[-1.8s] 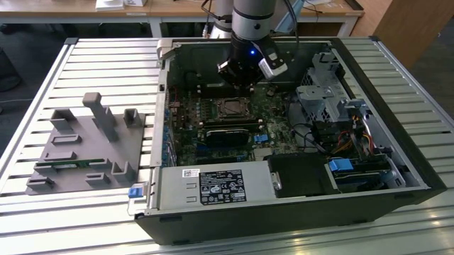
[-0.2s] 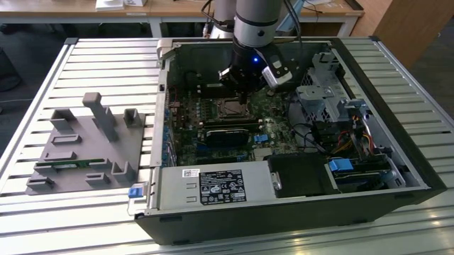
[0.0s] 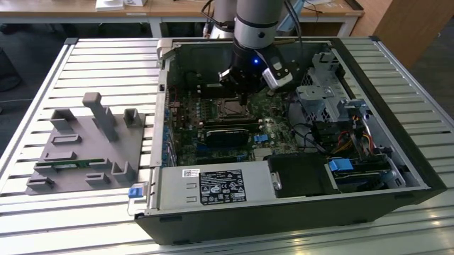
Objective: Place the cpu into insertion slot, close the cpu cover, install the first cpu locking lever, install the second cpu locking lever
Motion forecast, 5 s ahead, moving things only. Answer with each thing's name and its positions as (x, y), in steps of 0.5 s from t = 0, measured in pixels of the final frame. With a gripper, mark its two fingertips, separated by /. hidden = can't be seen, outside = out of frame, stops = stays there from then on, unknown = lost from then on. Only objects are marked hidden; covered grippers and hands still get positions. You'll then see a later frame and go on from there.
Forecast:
metal cpu locking lever: (240, 110) (240, 110) (240, 110) (240, 110) (238, 111) (236, 112) (235, 112) (234, 113) stops
gripper: (242, 107)/(242, 107) (242, 106)/(242, 106) (242, 109)/(242, 109) (243, 111)/(243, 111) (239, 113)/(239, 113) (235, 115)/(235, 115) (231, 117)/(231, 117) (226, 119)/(226, 119) stops

